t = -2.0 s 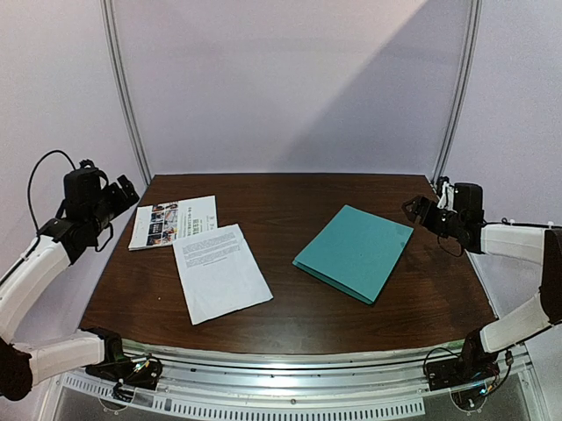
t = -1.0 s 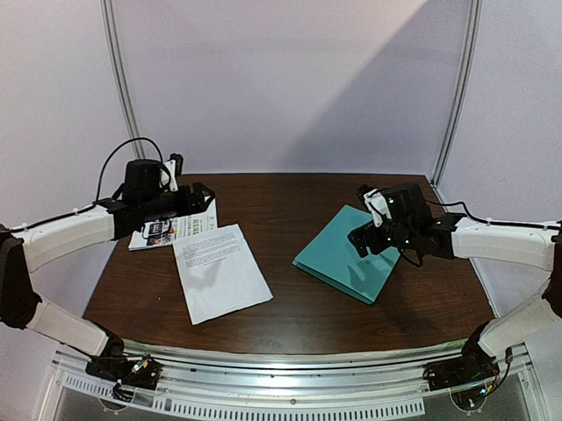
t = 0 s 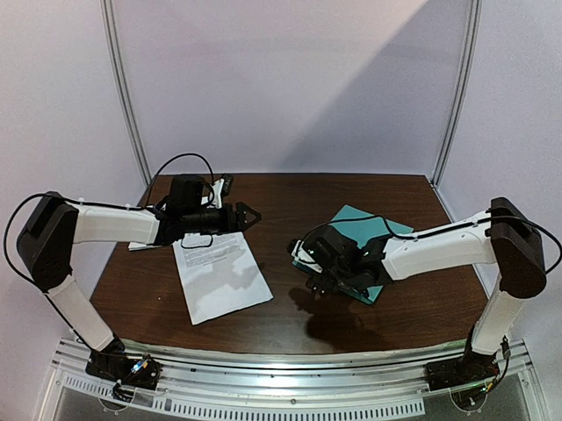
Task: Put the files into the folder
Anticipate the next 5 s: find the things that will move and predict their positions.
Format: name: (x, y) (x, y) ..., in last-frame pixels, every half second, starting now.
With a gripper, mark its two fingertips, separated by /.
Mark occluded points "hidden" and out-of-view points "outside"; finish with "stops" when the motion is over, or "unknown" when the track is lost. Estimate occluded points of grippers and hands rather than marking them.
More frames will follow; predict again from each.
teal folder: (355, 253) (355, 253) (356, 249) (360, 241) (361, 237) (350, 231) (340, 234) (328, 241) (319, 247) (331, 242) (345, 242)
robot's left gripper: (244, 221)/(261, 217) (243, 221)/(260, 217) (243, 221)/(259, 218) (242, 223)/(259, 219) (241, 224)/(257, 221) (236, 226)/(253, 223) (235, 224)/(252, 222) (245, 226)/(261, 225) (248, 223)/(264, 223) (258, 233)/(273, 233) (274, 231)/(289, 232)
robot's right gripper: (315, 277)/(332, 243) (322, 276)/(336, 243) (325, 268)/(335, 243) (329, 258)/(331, 255) (338, 243)/(338, 243) (331, 228)/(331, 228) (335, 217)/(336, 217) (360, 229)/(360, 229) (343, 218)/(344, 217) (379, 217)/(380, 217) (411, 231)/(411, 231)

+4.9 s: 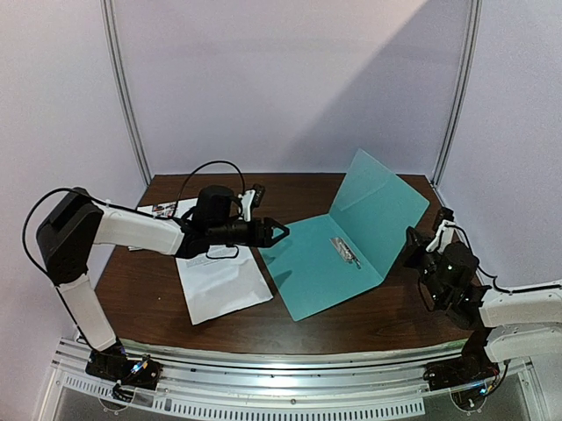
teal folder: (344, 241) (349, 244) (348, 245) (347, 250) stops
robot's left gripper: (273, 231)/(288, 232) (279, 237)/(294, 238) (281, 248)/(297, 249) (283, 244)/(299, 246) (282, 247)/(301, 250) (254, 228)/(283, 232) (199, 238)/(230, 236) (164, 242)/(188, 237) (165, 252)/(186, 247) (172, 260)/(188, 256) (179, 255)/(185, 253)
robot's right gripper: (408, 229)/(409, 229) (419, 238)/(419, 238) (414, 239)/(429, 244) (425, 211)/(448, 219) (386, 207)/(411, 207) (341, 222)/(371, 215) (326, 234)/(355, 225) (321, 241)/(349, 231) (324, 250)/(351, 241) stops

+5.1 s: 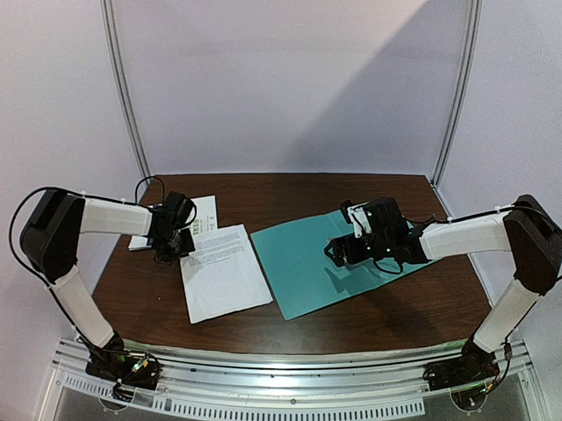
white printed sheet: (223, 272) (224, 269) (223, 266) (226, 248) (235, 215) (243, 189) (266, 211) (279, 264) (283, 277) (285, 270) (294, 264)
robot's left gripper: (180, 254)/(183, 253) (184, 252)/(184, 252) (180, 231)/(180, 231) (198, 203)/(198, 203) (217, 162)/(217, 162) (239, 136)/(239, 136) (241, 149)/(241, 149) (235, 232)/(235, 232) (242, 240)/(242, 240) (246, 237)/(246, 237) (252, 229)/(252, 229)
robot's right gripper: (325, 252)/(352, 242) (326, 253)/(353, 243) (322, 252)/(348, 243) (313, 240)/(338, 232) (320, 226)/(348, 218) (347, 202)/(380, 195) (357, 200)/(392, 194) (354, 210)/(389, 203) (352, 215)/(385, 208) (352, 215)/(385, 208) (350, 221)/(383, 214)

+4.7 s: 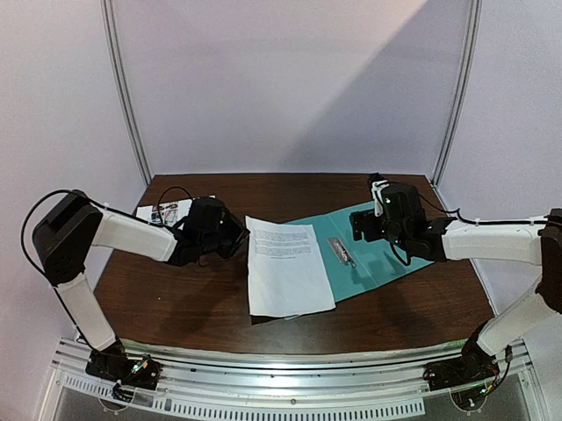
white printed sheet: (287, 268) (297, 262) (306, 256) (307, 257) (308, 258) (309, 260) stops
robot's left gripper: (248, 231)/(248, 231) (256, 227)/(256, 227) (262, 223)/(262, 223) (259, 229)/(259, 229) (259, 232)/(259, 232) (260, 233)/(260, 233) (260, 235)/(260, 235) (261, 233)/(261, 233) (260, 235)/(261, 234) (249, 245)/(262, 232) (254, 217)/(272, 208)
robot's right gripper: (350, 218)/(384, 211) (350, 222)/(383, 214) (349, 226)/(381, 218) (348, 232)/(380, 223) (348, 233)/(380, 224) (347, 234)/(379, 225) (347, 234)/(379, 225) (347, 234)/(379, 226) (347, 235)/(379, 226) (347, 235)/(379, 227) (351, 236)/(380, 230)

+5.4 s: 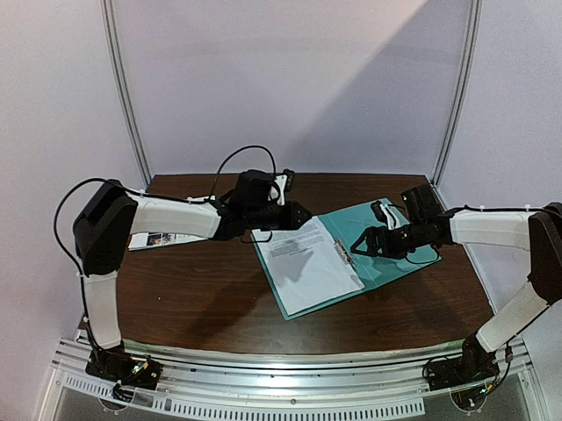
robot's left gripper: (306, 216)/(311, 216) (325, 242)/(325, 242) (327, 254)/(327, 254) (327, 260)/(327, 260) (327, 262)/(327, 262) (327, 265)/(327, 265) (326, 264)/(329, 265) (325, 236)/(334, 240) (332, 220)/(339, 225) (335, 227)/(340, 231) (340, 230)/(344, 232)
robot's right gripper: (352, 249)/(373, 252) (346, 256)/(363, 264) (343, 258)/(359, 267) (341, 256)/(355, 266) (339, 249)/(352, 259) (334, 233)/(346, 243) (331, 224)/(344, 234) (350, 231)/(369, 234) (359, 249)/(377, 249) stops

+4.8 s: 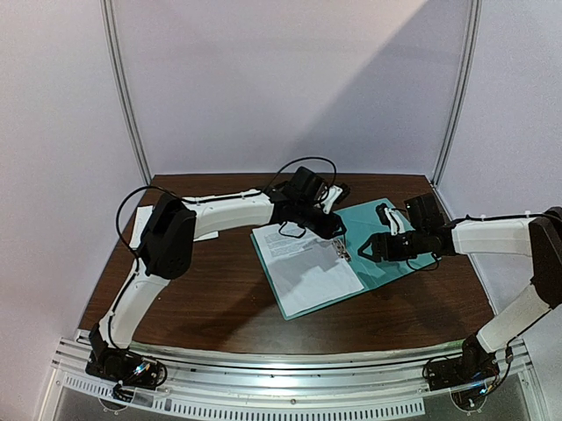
teal folder: (345, 253) (343, 251) (337, 257) (324, 268) (322, 273) stops
white printed sheet: (308, 264) (306, 261) (298, 266) (281, 277) (278, 284) stops
robot's left gripper: (339, 228)/(344, 231) (345, 233)/(345, 233) (336, 239)/(336, 239) (322, 252)/(322, 252) (314, 256)/(322, 258) (316, 235)/(323, 239) (316, 243)/(321, 246) (318, 247)/(321, 249) (323, 249)/(323, 249) (320, 249)/(320, 249) (317, 248)/(317, 248)
robot's right gripper: (359, 252)/(376, 252) (358, 252)/(375, 252) (357, 250)/(374, 250) (350, 244)/(367, 244) (345, 242)/(362, 241) (342, 243)/(358, 243) (342, 244)/(359, 243) (342, 245)/(359, 244) (339, 245)/(356, 245) (329, 243)/(340, 244) (330, 252)/(339, 251)

